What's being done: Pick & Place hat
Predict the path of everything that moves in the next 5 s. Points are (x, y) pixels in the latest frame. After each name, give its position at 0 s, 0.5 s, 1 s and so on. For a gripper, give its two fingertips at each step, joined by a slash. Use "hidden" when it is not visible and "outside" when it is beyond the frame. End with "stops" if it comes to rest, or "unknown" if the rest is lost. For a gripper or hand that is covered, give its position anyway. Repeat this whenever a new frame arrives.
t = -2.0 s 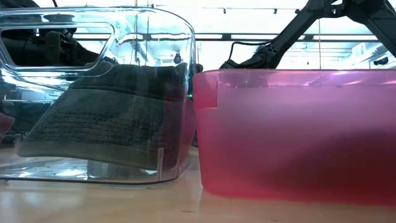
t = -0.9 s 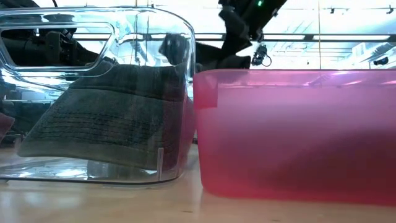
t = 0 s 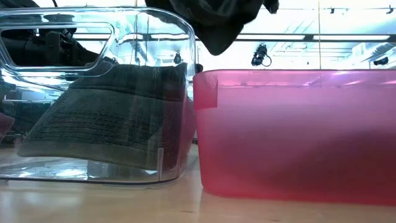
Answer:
clear plastic bin: (84, 96) (84, 96) (73, 94) (89, 94) (94, 92) (91, 90) (91, 89) (97, 90) (104, 90) (109, 91) (114, 92)
pink plastic bin: (306, 136) (306, 136) (306, 136) (316, 136) (324, 136) (324, 136) (324, 136) (326, 136) (330, 136) (335, 135) (339, 135)
dark gray stitched cap: (111, 116) (111, 116) (96, 115) (102, 110) (102, 109) (101, 110) (100, 111) (101, 116) (104, 120) (110, 120) (116, 120)
black cap: (207, 6) (166, 9) (118, 65) (129, 78) (135, 86) (129, 89) (129, 92) (132, 97) (135, 99) (138, 98) (141, 98)
robot's right gripper: (215, 8)/(215, 8) (175, 10)/(175, 10) (162, 79)/(162, 79) (179, 127)/(179, 127) (174, 99)/(177, 100) (159, 38)/(167, 50) outside/(112, 21) (83, 101)/(101, 120) (91, 51)/(106, 78) outside/(117, 3) outside/(135, 25)

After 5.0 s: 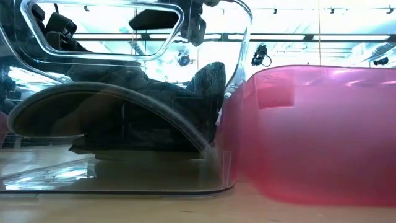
robot's left gripper: (115, 64)/(113, 62) (115, 64)/(113, 62) (115, 64)/(113, 62) (115, 64)/(113, 62) (115, 56)/(113, 52) (115, 50)/(112, 44) outside outside outside outside outside
robot's right gripper: outside/(135, 25) (169, 9)/(169, 23) outside outside outside outside outside outside outside outside outside

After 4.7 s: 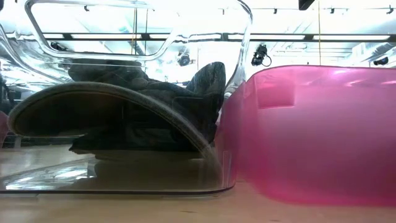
maroon cap: (1, 127) (1, 127) (1, 127) (1, 127) (1, 127) (10, 89) (37, 37) (116, 29) (150, 28) (155, 34) (155, 36)
robot's left gripper: outside outside outside outside outside outside outside (116, 2)/(116, 2) outside outside outside
robot's right gripper: outside outside outside outside outside outside outside outside outside outside outside/(174, 2)

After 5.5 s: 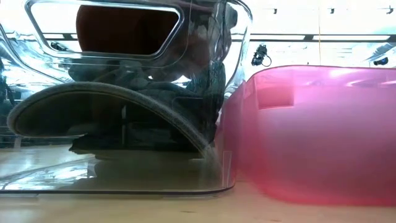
clear plastic bin: (114, 92) (114, 92) (114, 92) (114, 92) (114, 92) (111, 92) (99, 93) stops
pink plastic bin: (339, 135) (339, 135) (339, 135) (339, 135) (339, 135) (336, 135) (321, 136) stops
dark gray stitched cap: (116, 120) (116, 120) (116, 120) (116, 120) (116, 120) (113, 120) (102, 120) stops
black cap: (141, 98) (141, 98) (141, 96) (141, 96) (141, 96) (139, 96) (132, 96) stops
maroon cap: (155, 37) (158, 36) (209, 12) (277, 22) (317, 51) (339, 91) (321, 136) (319, 142) (319, 144) (319, 145) (320, 148)
robot's right gripper: outside/(177, 3) outside outside outside (348, 15)/(348, 15) (335, 70)/(335, 70) (307, 100)/(297, 103) (311, 84)/(292, 97) (297, 54)/(281, 69) (308, 83)/(299, 87) (316, 144)/(311, 145)

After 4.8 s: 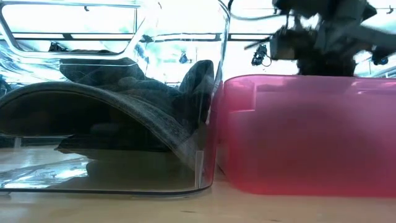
robot's left gripper: outside outside outside outside outside outside outside outside outside (154, 62)/(153, 58) (139, 82)/(143, 78)
robot's right gripper: (310, 124)/(304, 125) (318, 124)/(313, 126) (301, 60)/(296, 66) (279, 42)/(275, 48) outside outside outside (343, 17)/(335, 22) (350, 76)/(341, 78) (346, 60)/(338, 65) (345, 59)/(338, 64)

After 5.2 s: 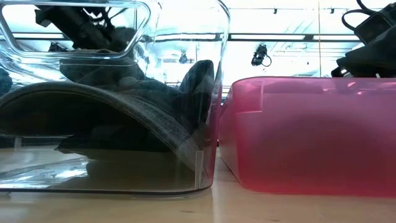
clear plastic bin: (97, 93) (97, 93) (97, 93) (97, 93) (97, 93) (97, 93) (97, 93) (97, 93) (97, 93) (102, 93) (124, 94)
pink plastic bin: (324, 136) (324, 136) (324, 136) (324, 136) (324, 136) (324, 136) (324, 136) (324, 136) (324, 136) (326, 136) (335, 137)
dark gray stitched cap: (100, 120) (100, 120) (100, 120) (100, 120) (100, 120) (100, 120) (100, 120) (100, 120) (100, 120) (104, 121) (125, 127)
black cap: (131, 96) (131, 96) (131, 96) (131, 96) (131, 96) (131, 96) (131, 96) (131, 96) (131, 96) (134, 98) (149, 108)
maroon cap: (322, 150) (322, 150) (322, 150) (322, 150) (322, 150) (322, 150) (322, 150) (322, 150) (322, 150) (323, 150) (332, 150)
charcoal cap: hidden hidden hidden hidden hidden (172, 89) (186, 40) (169, 6) (135, 18) (113, 33) (136, 56)
robot's left gripper: (137, 87)/(143, 82) (134, 120)/(141, 117) (138, 124)/(146, 122) (136, 140)/(144, 139) (156, 123)/(157, 123) (182, 72)/(182, 72) (187, 10)/(187, 10) outside outside (138, 15)/(136, 14) (154, 95)/(152, 94)

